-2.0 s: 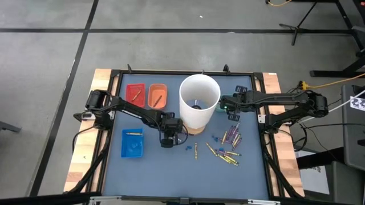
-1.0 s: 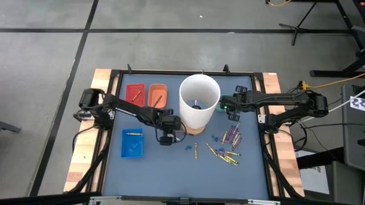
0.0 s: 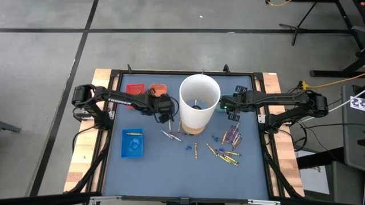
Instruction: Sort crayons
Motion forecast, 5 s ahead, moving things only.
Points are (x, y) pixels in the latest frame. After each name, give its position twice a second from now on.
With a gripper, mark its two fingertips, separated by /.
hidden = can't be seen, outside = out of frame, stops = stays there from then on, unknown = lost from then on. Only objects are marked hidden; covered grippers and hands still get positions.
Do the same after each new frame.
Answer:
robot's left gripper: (162, 102)/(162, 102) (158, 93)/(158, 94) (155, 90)/(158, 92) stops
robot's right gripper: (232, 105)/(234, 100) (232, 105)/(234, 100) (231, 111)/(232, 106) (237, 120)/(238, 116) (238, 122)/(238, 117) (239, 123)/(239, 119) (240, 124)/(239, 120) (239, 125)/(238, 121) (239, 126)/(238, 121) stops

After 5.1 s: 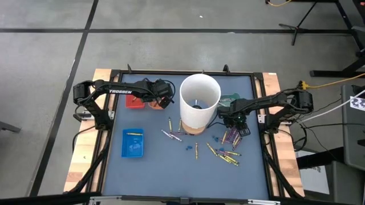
yellow crayon: (224, 137) (222, 136) (220, 135) stops
magenta crayon: (230, 133) (229, 133) (225, 130) (222, 128) stops
robot's left gripper: (156, 90)/(159, 93) (156, 90)/(159, 93) (156, 90)/(159, 93) (156, 90)/(159, 93) (156, 90)/(159, 93) (157, 90)/(159, 92) (157, 90)/(159, 92) (157, 90)/(159, 92) (157, 90)/(159, 92) (161, 101)/(163, 103) (163, 109)/(166, 112)
robot's right gripper: (241, 127)/(240, 123) (242, 127)/(240, 123) (242, 126)/(241, 124) (242, 125)/(241, 124) (242, 121)/(242, 120) (243, 117)/(243, 117) (240, 105)/(240, 105) (234, 95)/(234, 95) stops

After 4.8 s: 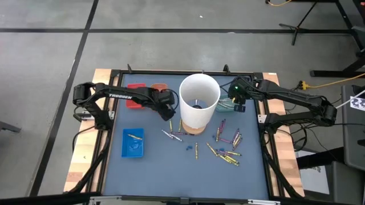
robot's left gripper: (163, 106)/(165, 109) (164, 114)/(167, 116) (170, 119)/(173, 120) (172, 124)/(176, 125) (171, 123)/(174, 124) (170, 123)/(173, 124) (169, 124)/(172, 124) (170, 124)/(171, 124) (168, 119)/(168, 119) (150, 107)/(151, 107) (140, 93)/(140, 93)

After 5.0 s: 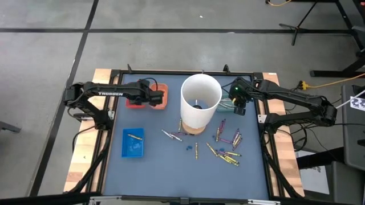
robot's left gripper: (140, 93)/(140, 93) (138, 90)/(138, 90) (134, 87)/(137, 89) (134, 87)/(137, 88) (134, 87)/(138, 88) (134, 87)/(138, 88) (134, 87)/(138, 88) (135, 87)/(138, 88) (135, 87)/(138, 88) (136, 87)/(139, 89) (143, 96)/(146, 98)
robot's right gripper: (234, 102)/(235, 97) (235, 103)/(236, 98) (235, 108)/(237, 104) (239, 111)/(242, 108) (238, 119)/(241, 115) (240, 131)/(242, 127) (230, 143)/(231, 139) (225, 141)/(227, 136) (225, 142)/(226, 137) (225, 141)/(226, 139) (225, 142)/(225, 141)

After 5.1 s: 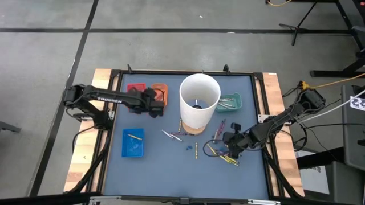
purple crayon: (221, 140) (220, 141) (210, 137) (199, 142) (196, 137) (193, 134) (193, 134) (195, 138) stops
robot's left gripper: (145, 98)/(147, 100) (152, 112)/(154, 115) (168, 131)/(170, 134) (180, 137)/(181, 141) (188, 137)/(188, 141) (192, 136)/(192, 141) (192, 135)/(192, 140) (192, 135)/(192, 140) (193, 136)/(193, 141) (194, 138)/(193, 143) (196, 138)/(195, 143)
robot's right gripper: (225, 142)/(225, 141) (223, 140)/(223, 140) (214, 138)/(214, 137) (202, 142)/(202, 141) (198, 140)/(198, 140) (194, 134)/(194, 133) (194, 134)/(194, 134) (196, 140)/(196, 139) stops

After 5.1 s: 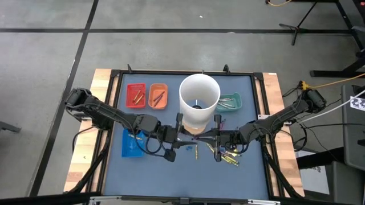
robot's left gripper: (198, 139)/(197, 144) (198, 140)/(198, 141) (198, 137)/(198, 138) (187, 137)/(187, 138) (169, 118)/(169, 118) (161, 91)/(161, 92) (159, 89)/(160, 89) stops
robot's right gripper: (196, 137)/(196, 136) (196, 137)/(196, 137) (196, 139)/(196, 136) (201, 144)/(200, 137) (216, 144)/(215, 137) (218, 143)/(217, 137) (229, 141)/(227, 135) (230, 140)/(228, 134) (231, 139)/(229, 134) stops

